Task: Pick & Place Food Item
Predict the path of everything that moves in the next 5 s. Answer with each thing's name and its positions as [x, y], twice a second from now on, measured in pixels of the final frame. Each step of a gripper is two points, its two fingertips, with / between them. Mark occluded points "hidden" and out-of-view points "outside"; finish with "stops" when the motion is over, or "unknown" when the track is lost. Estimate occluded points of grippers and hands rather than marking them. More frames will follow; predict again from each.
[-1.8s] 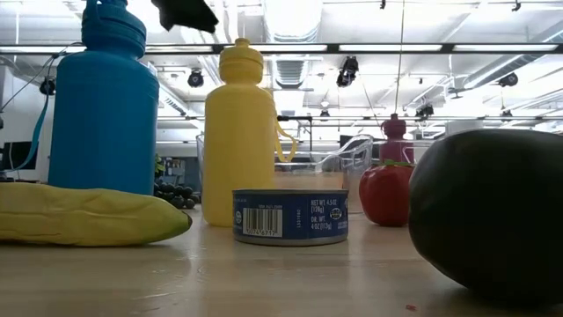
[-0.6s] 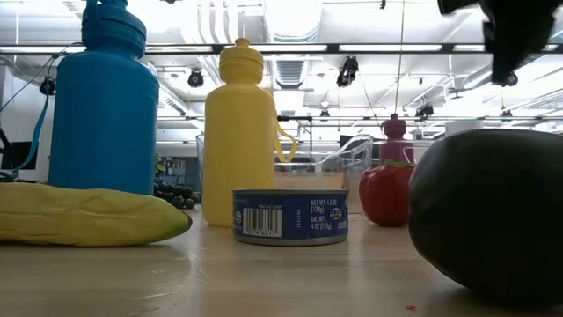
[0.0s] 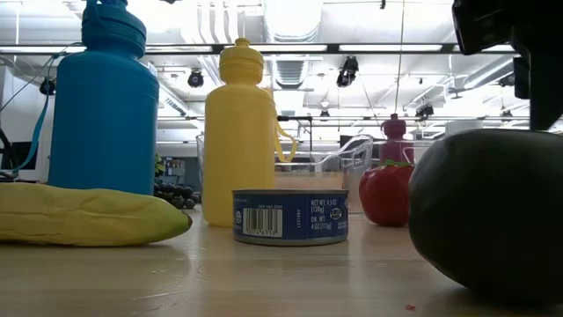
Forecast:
gold-lidded tin can: hidden hidden hidden hidden hidden hidden hidden [560, 162] [554, 166] [549, 171] [545, 173]
robot's right gripper: [546, 129]/[546, 129] outside outside outside outside outside outside outside outside outside outside

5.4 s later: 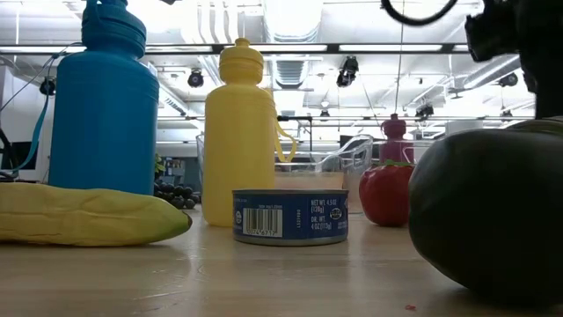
robot's right gripper: [539, 144]/[539, 144] [465, 92]/[465, 92] [433, 61]/[433, 61] [415, 40]/[415, 40] [433, 32]/[433, 32] [536, 41]/[536, 41] [557, 79]/[557, 79] [555, 76]/[555, 76] [555, 92]/outside [548, 95]/outside [547, 119]/outside

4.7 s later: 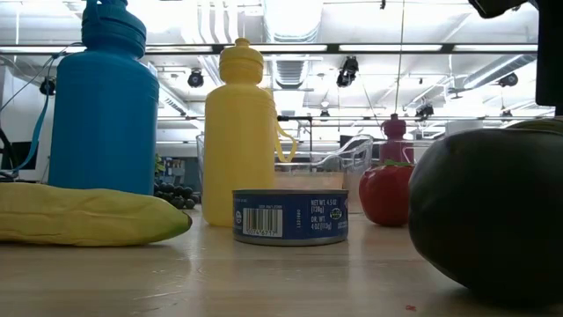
gold-lidded tin can: [545, 173] [544, 174] [540, 175] [530, 176] [498, 132] [455, 61] [399, 19] [345, 1] [335, 2] [325, 5] [312, 4]
robot's right gripper: [547, 106]/outside [547, 135]/outside [528, 178]/[548, 188] [521, 187]/[534, 191] [494, 181]/[510, 186] [465, 87]/[480, 98] [375, 30]/[387, 38] outside outside/[341, 1] [321, 10]/[330, 15] [312, 7]/[320, 13]

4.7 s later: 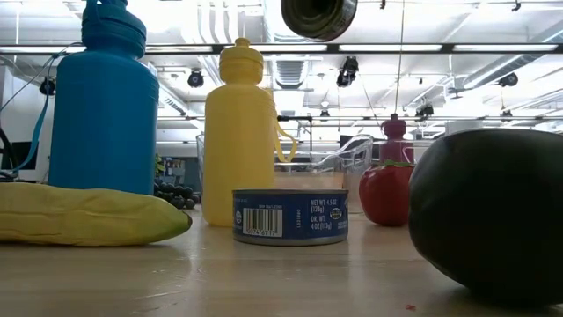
gold-lidded tin can: [319, 6] [308, 2] [294, 0] [284, 0] [282, 0] [281, 0] [280, 0] [279, 0] [277, 0] [271, 0] [269, 0]
robot's left gripper: outside [222, 3]/outside outside outside outside outside outside outside outside outside outside
robot's right gripper: [316, 10]/[325, 16] [310, 6]/[319, 12] outside outside outside outside outside outside outside outside outside

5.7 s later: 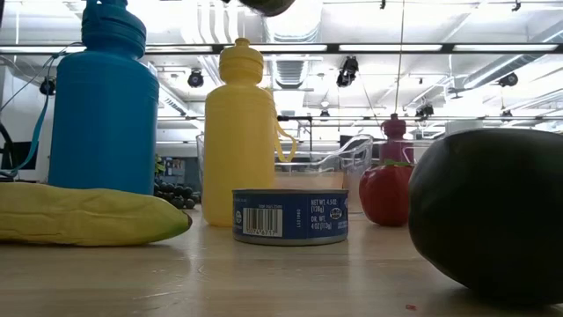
gold-lidded tin can: [265, 0] [266, 0] [266, 0] [265, 0] [265, 0] [265, 0] [265, 0] [258, 21] [248, 56] hidden hidden
robot's left gripper: outside outside outside outside outside outside outside outside [242, 64]/[240, 60] [235, 103]/[234, 99] [240, 134]/[237, 133]

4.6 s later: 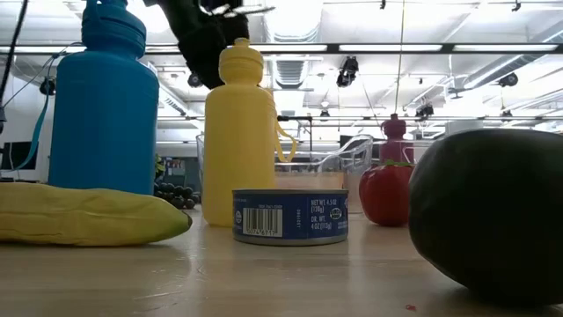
robot's left gripper: [234, 107]/[232, 105] [240, 137]/[238, 136] [237, 144]/[234, 143] [236, 159]/[234, 159] [235, 170]/[232, 171] [239, 170]/[236, 172] [241, 164]/[237, 166] [239, 100]/[238, 99] [205, 62]/[202, 57] [189, 39]/[176, 28] [186, 26]/[172, 12]
robot's right gripper: outside outside outside outside outside outside outside outside outside outside outside/[274, 9]

